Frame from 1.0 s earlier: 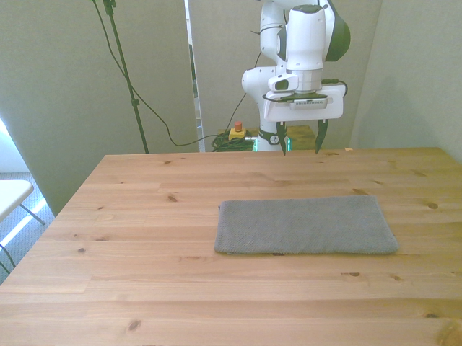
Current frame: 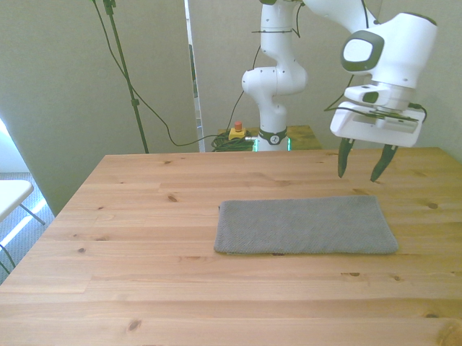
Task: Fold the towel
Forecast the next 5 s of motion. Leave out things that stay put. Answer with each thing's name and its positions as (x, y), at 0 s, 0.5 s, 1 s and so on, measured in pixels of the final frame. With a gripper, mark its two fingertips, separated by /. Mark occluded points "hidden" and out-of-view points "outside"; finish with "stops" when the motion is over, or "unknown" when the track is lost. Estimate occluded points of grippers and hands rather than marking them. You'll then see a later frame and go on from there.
gray towel: (303, 226) (303, 226) (303, 226) (303, 226) (303, 226) (303, 226) (303, 226) (303, 223) (291, 213) (265, 214) (250, 218)
gripper: (346, 177)/(376, 182) (372, 198)/(401, 206) (375, 205)/(401, 216) (366, 206)/(391, 218) (348, 207)/(375, 219) (347, 209)/(373, 221) (352, 213)/(368, 219) (348, 197)/(352, 198) (316, 167)/(316, 167) (256, 167)/(256, 167) (228, 189)/(228, 189)

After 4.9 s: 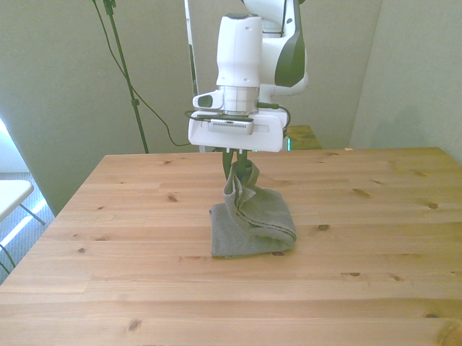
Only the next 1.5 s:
gray towel: (252, 218) (243, 221) (240, 221) (238, 221)
gripper: (233, 187)/(233, 187) (220, 196)/(220, 196) (203, 187)/(211, 188) (248, 157)/(268, 155)

